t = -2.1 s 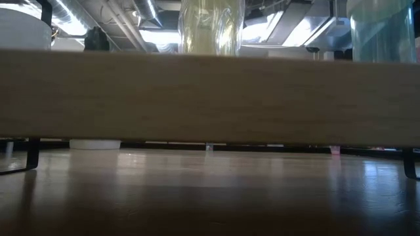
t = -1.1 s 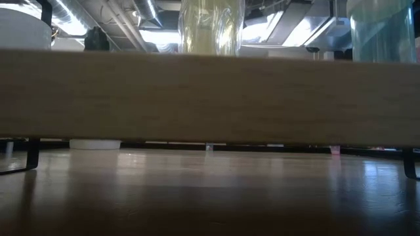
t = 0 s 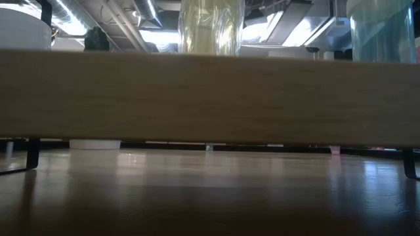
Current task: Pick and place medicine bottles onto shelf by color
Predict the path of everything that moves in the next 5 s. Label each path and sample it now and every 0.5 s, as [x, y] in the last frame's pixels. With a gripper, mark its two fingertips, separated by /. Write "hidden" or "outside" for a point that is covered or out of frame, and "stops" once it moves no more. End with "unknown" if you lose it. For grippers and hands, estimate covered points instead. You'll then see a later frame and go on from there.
left gripper: outside outside outside outside outside outside outside [114, 45]/[129, 42] [159, 99]/[177, 99] [166, 116]/[182, 116] [168, 122]/[183, 122]

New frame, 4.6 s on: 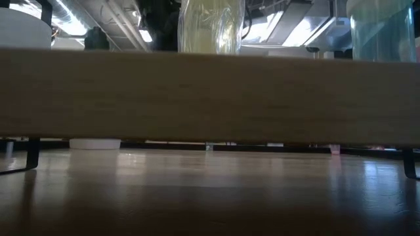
left gripper: [167, 119]/[183, 119] [168, 122]/[183, 122] [169, 127]/[184, 127] [169, 133]/[184, 133] [169, 136]/[184, 136] [167, 137]/[186, 137] [163, 136]/[189, 136] outside outside outside outside

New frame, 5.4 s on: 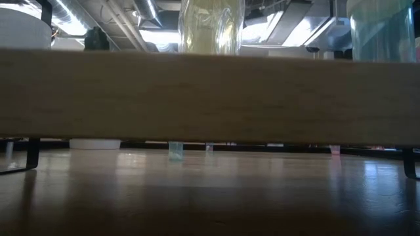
right gripper: outside outside outside [164, 105]/[197, 105] [162, 110]/[195, 110] [163, 123]/[192, 123] [167, 138]/[186, 138] [171, 142]/[181, 142] [172, 138]/[184, 138] outside outside

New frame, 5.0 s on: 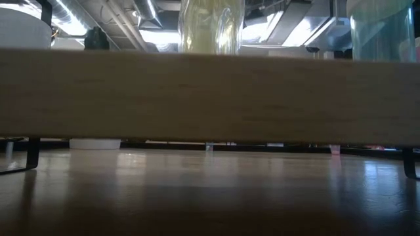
green medicine bottle with white cap: hidden hidden [297, 2] [304, 32] [312, 62] [315, 68] [314, 70] [311, 71] [312, 73] stops
right gripper: outside outside outside outside [301, 73]/[327, 76] [302, 73]/[330, 76] [300, 75]/[328, 78] [298, 77]/[325, 79] [296, 78]/[326, 80] [294, 77]/[331, 80] [291, 70]/[326, 66]

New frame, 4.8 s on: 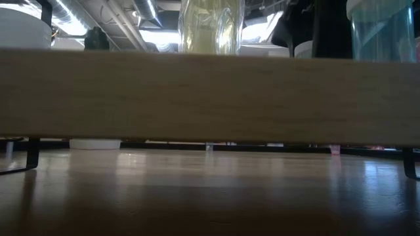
right gripper: [293, 76]/[334, 79] [288, 62]/[313, 47] outside outside outside outside outside outside outside outside outside

